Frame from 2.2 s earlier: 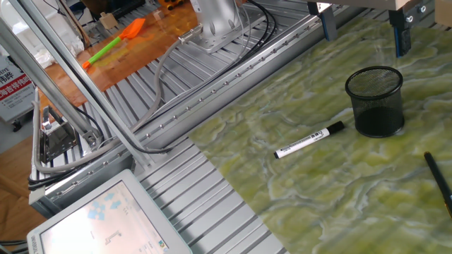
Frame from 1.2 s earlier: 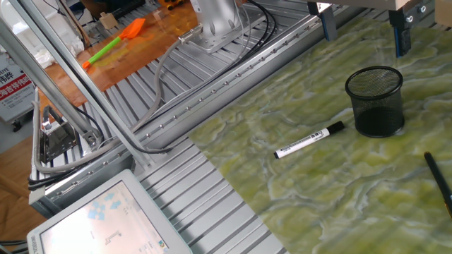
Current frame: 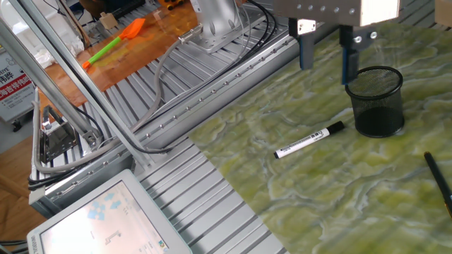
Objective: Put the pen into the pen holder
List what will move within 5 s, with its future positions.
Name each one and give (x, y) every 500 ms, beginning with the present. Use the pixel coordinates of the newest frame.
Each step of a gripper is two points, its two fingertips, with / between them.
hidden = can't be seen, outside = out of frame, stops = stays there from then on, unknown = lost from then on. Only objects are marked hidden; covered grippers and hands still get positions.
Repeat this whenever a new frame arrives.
right gripper: (307, 68)/(348, 83) (314, 75)/(334, 82) (320, 78)/(326, 80) (327, 72)/(333, 74) (336, 65)/(342, 67) (340, 63)/(346, 64) (340, 63)/(346, 65) (341, 63)/(347, 65) (341, 65)/(347, 68) (339, 66)/(345, 68) (335, 66)/(341, 68)

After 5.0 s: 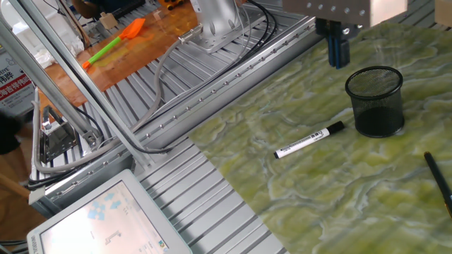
right gripper: (335, 66)/(341, 68) (309, 93)/(315, 96) (313, 135)/(318, 138) (325, 166)/(331, 169) (333, 173)/(338, 176) (324, 175)/(329, 179) (312, 182)/(317, 186) (297, 188)/(302, 191) (282, 175)/(286, 178) (278, 151)/(281, 154) (274, 144)/(278, 147)

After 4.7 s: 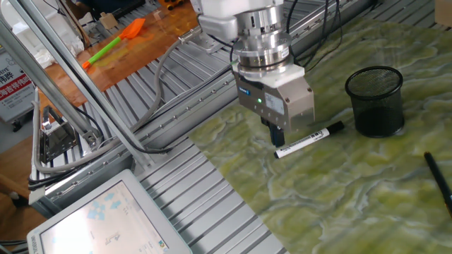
right gripper: (276, 144)/(280, 147) (273, 144)/(277, 147) (272, 151)/(276, 154) (269, 154)/(273, 157) (271, 153)/(274, 156) (274, 152)/(278, 156) (276, 149)/(283, 159) (277, 150)/(284, 159) (278, 152)/(284, 159) stops
left gripper: outside outside outside (92, 28)/(103, 28) (96, 32)/(106, 32) (99, 35)/(110, 35) (102, 35)/(113, 36) (104, 35)/(115, 37) (106, 35)/(116, 38) stops

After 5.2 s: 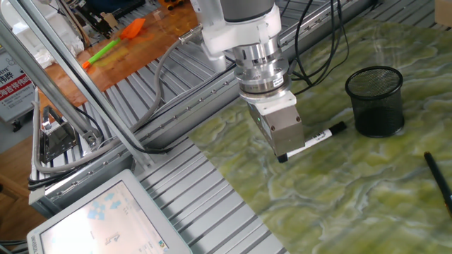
white marker with black cap: (311, 141) (311, 142) (311, 141) (309, 140) (305, 133) (299, 120) (293, 107) (302, 95) (310, 84) (322, 69) (323, 69)
orange and green toy shovel: (114, 42) (114, 42) (114, 42) (114, 42) (113, 41) (109, 37) (106, 33) (105, 33) (105, 33) (107, 34) (109, 35)
right gripper: (279, 154)/(284, 162) (279, 155)/(283, 161) (279, 153)/(283, 160) (277, 152)/(281, 158) (272, 145)/(277, 151) (264, 133)/(269, 139) (255, 121)/(261, 126) (261, 109)/(269, 113) (267, 96)/(277, 100) (279, 82)/(288, 86) (282, 82)/(291, 85)
left gripper: (110, 37)/(119, 40) (113, 37)/(119, 42) (115, 38)/(119, 42) (116, 39)/(119, 42) (114, 37)/(118, 41) (111, 34)/(114, 38) (107, 30)/(111, 35) (107, 30)/(111, 34) (107, 29)/(111, 33) (110, 30)/(114, 34) (113, 30)/(117, 35)

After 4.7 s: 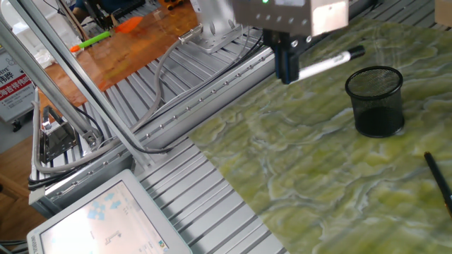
white marker with black cap: (324, 66) (322, 71) (320, 79) (324, 89) (333, 83) (341, 77) (342, 78) (339, 78) (335, 73) (340, 71) (345, 69)
orange and green toy shovel: (107, 35) (110, 35) (113, 34) (114, 34) (114, 34) (112, 33) (110, 30) (109, 28) (111, 28) stops
right gripper: (282, 79)/(291, 83) (282, 83)/(291, 86) (283, 89)/(293, 92) (288, 100)/(298, 102) (297, 96)/(307, 99) (305, 93)/(315, 95) (304, 93)/(314, 96) (300, 93)/(310, 95) (298, 88)/(307, 91) (302, 86)/(311, 90) (307, 84)/(316, 88)
left gripper: (111, 30)/(114, 35) (115, 30)/(118, 35) (119, 30)/(122, 35) (120, 30)/(123, 35) (121, 30)/(124, 35) (120, 29)/(123, 34) (119, 26)/(122, 31) (120, 24)/(122, 29) (122, 24)/(125, 29) stops

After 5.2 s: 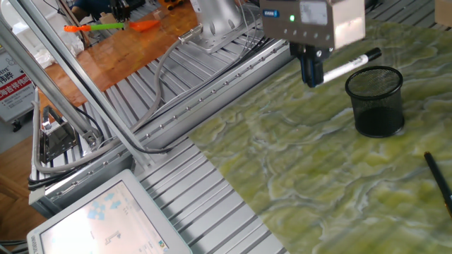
white marker with black cap: (345, 68) (347, 56) (333, 56) (327, 63) (333, 77) (343, 78) (350, 78) (352, 77) (350, 80) stops
orange and green toy shovel: (114, 26) (115, 25) (115, 24) (116, 23) (118, 22) (119, 20) (121, 18) (123, 17) (124, 16) stops
right gripper: (307, 83)/(316, 85) (309, 65)/(320, 67) (296, 56)/(308, 58) (293, 62)/(306, 64) (301, 77)/(314, 78) (311, 78)/(324, 79) (320, 79)/(333, 80) (322, 79)/(335, 80) (319, 80)/(333, 82) (320, 83)/(333, 85) (321, 84)/(334, 85)
left gripper: (124, 23)/(127, 28) (126, 23)/(129, 28) (126, 22)/(129, 27) (128, 21)/(131, 26) (130, 20)/(132, 25) (131, 19)/(134, 24) (134, 17)/(137, 22) (136, 16)/(138, 20) (136, 14)/(139, 19) stops

